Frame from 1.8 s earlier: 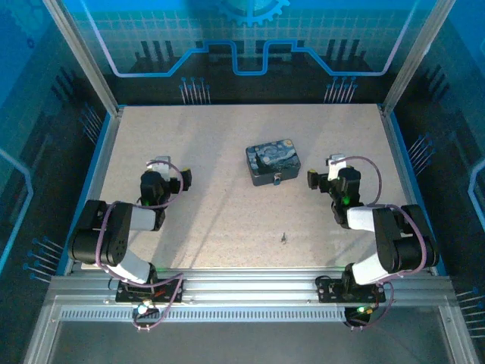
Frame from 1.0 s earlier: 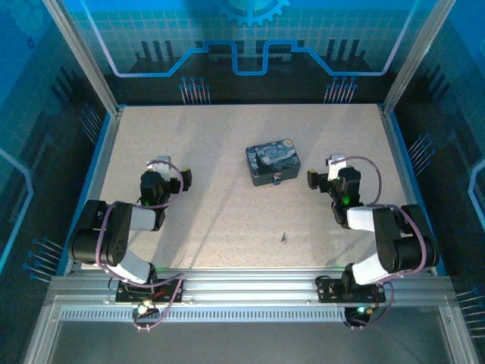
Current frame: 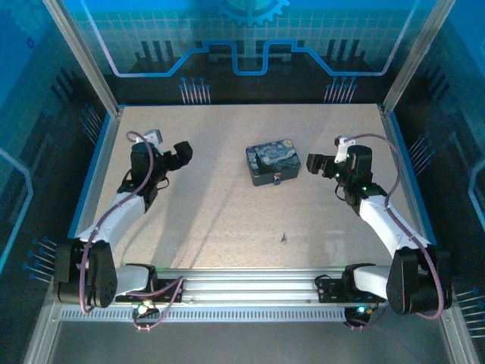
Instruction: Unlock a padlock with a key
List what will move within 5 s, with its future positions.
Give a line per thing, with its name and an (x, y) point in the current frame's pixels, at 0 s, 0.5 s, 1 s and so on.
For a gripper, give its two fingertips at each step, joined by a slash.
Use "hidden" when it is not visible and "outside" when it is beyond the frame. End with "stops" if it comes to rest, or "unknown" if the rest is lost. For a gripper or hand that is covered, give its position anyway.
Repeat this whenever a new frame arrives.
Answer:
blue painted tin box: (273, 162) (273, 162) (272, 163) (267, 167) (263, 171) (257, 174) stops
small blue padlock: (277, 181) (277, 181) (276, 182) (268, 186) (260, 189) (254, 193) stops
robot's left gripper: (162, 153)/(186, 145) (218, 168)/(239, 162) (242, 165)/(261, 159) (249, 164)/(266, 158) (240, 166)/(258, 160) (228, 169)/(247, 163) (205, 174)/(225, 168) (209, 207)/(228, 201) stops
robot's right gripper: (315, 153)/(340, 156) (297, 154)/(317, 159) (288, 154)/(306, 159) (283, 156)/(298, 160) (273, 173)/(288, 174) (268, 179)/(285, 181) (275, 207)/(293, 207) (279, 238)/(291, 238) (277, 237)/(288, 237) (280, 237)/(288, 238) (283, 237)/(287, 237)

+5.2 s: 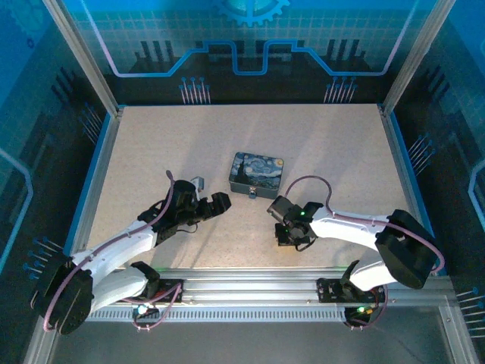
small silver key: hidden hidden hidden hidden hidden hidden hidden (259, 209) (252, 200) stops
robot's left gripper: (209, 207)/(228, 201) (208, 207)/(228, 200) (207, 207)/(227, 200) (206, 207)/(226, 200) (205, 207)/(226, 200) (205, 207)/(226, 200) (209, 203)/(228, 197) (233, 195)/(244, 190) (250, 195)/(257, 193) (254, 193)/(254, 192) (255, 191)/(255, 191)
robot's right gripper: (284, 236)/(287, 236) (283, 236)/(290, 235) (284, 235)/(291, 233) (282, 237)/(288, 235) (281, 240)/(287, 237) (283, 238)/(285, 237) (278, 236)/(279, 236) (264, 207)/(264, 207) (257, 197)/(257, 197) (259, 198)/(259, 198) (259, 197)/(262, 197)

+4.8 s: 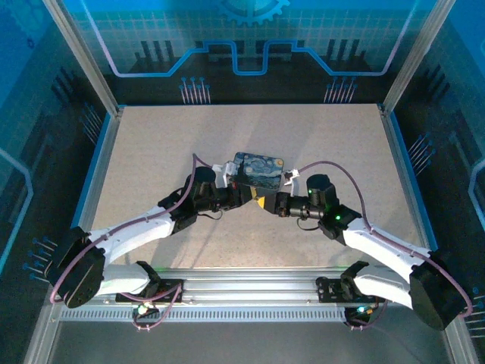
small silver key: (256, 199) (255, 198) (254, 199) (261, 196) (268, 189) (269, 173) (266, 171) (264, 174) stops
robot's left gripper: (255, 191)/(255, 191) (255, 191)/(255, 191) (255, 191)/(255, 191) (249, 192)/(256, 191) (235, 194)/(250, 194) (236, 196)/(254, 197) (239, 194)/(257, 197) (242, 192)/(259, 195) (243, 195)/(257, 198) stops
robot's right gripper: (260, 197)/(263, 198) (257, 196)/(261, 197) (257, 198)/(258, 198) (261, 199)/(261, 199) (274, 190)/(274, 190) (273, 172)/(273, 173) (268, 170)/(268, 170) (269, 175)/(269, 175) stops

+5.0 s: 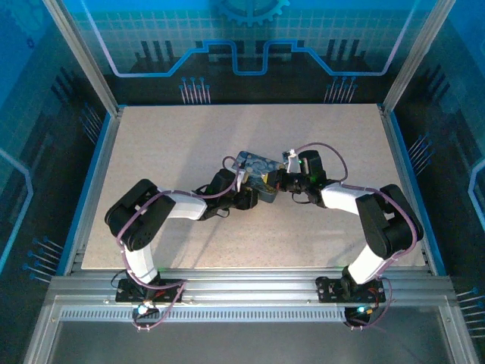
small silver key: (262, 176) (262, 176) (264, 176) (267, 176) (271, 198) (269, 211) (267, 209) (265, 205) stops
robot's left gripper: (246, 194)/(256, 196) (250, 195)/(259, 197) (252, 195)/(259, 196) (254, 196)/(259, 196) (257, 198)/(261, 198) stops
robot's right gripper: (266, 176)/(266, 176) (266, 176)/(266, 176) (266, 176)/(266, 176) (268, 177)/(268, 177) (275, 196)/(276, 196) (272, 212)/(273, 212) (271, 208)/(271, 207) (270, 205)/(270, 205) stops

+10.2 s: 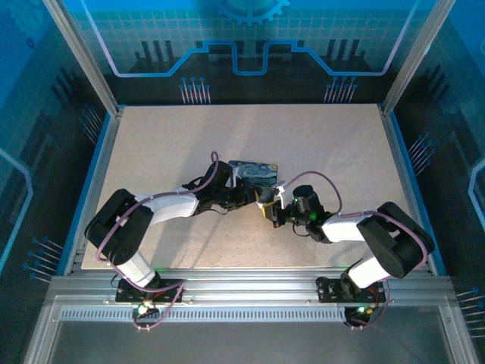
robot's right gripper: (264, 205)/(264, 205) (265, 203)/(265, 203) (263, 201)/(263, 201) (265, 206)/(265, 206) (265, 207)/(265, 207) (265, 206)/(265, 206) (265, 206)/(265, 206) (265, 205)/(265, 205) (264, 204)/(264, 204) (262, 201)/(262, 201) (257, 197)/(258, 197)

